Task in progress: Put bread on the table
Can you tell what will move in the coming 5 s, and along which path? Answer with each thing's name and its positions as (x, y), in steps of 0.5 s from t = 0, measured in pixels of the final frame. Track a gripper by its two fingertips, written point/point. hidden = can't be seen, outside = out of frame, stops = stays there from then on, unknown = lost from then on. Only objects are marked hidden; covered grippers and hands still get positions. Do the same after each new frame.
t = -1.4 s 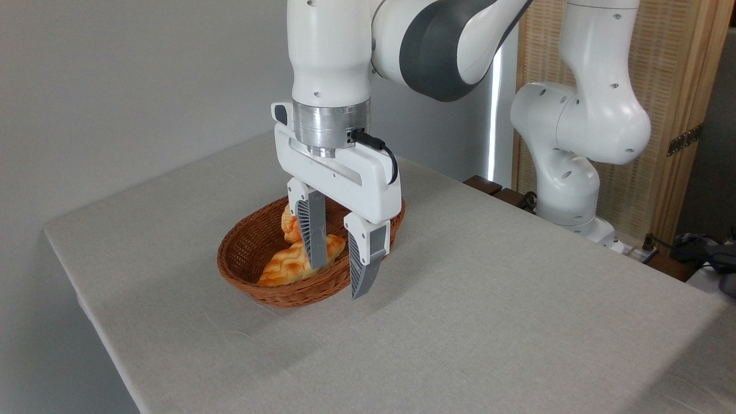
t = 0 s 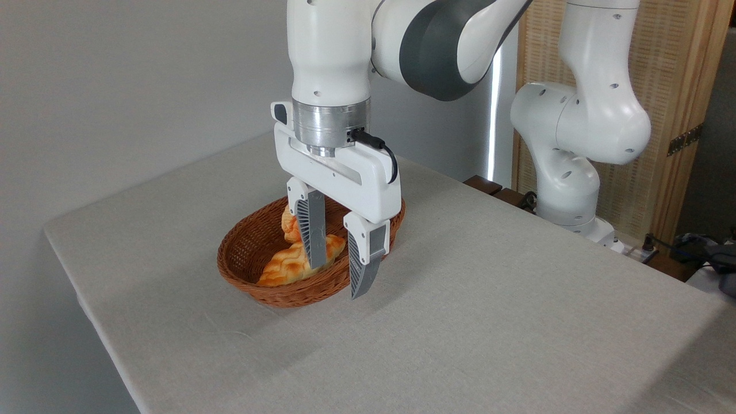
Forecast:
small round orange bread roll: (302, 221) (302, 221) (302, 221) (303, 221) (303, 221) (306, 221) (308, 222) (307, 226) (304, 233) (309, 247) (339, 278)
robot gripper: (316, 270)/(354, 299) (291, 242)/(325, 268) (274, 217)/(304, 241) (276, 209)/(304, 231) (288, 215)/(316, 238) (294, 219)/(318, 238) (296, 219)/(315, 235) (293, 221)/(312, 237) (289, 225)/(309, 243) (294, 237)/(315, 256) (324, 269)/(346, 290)

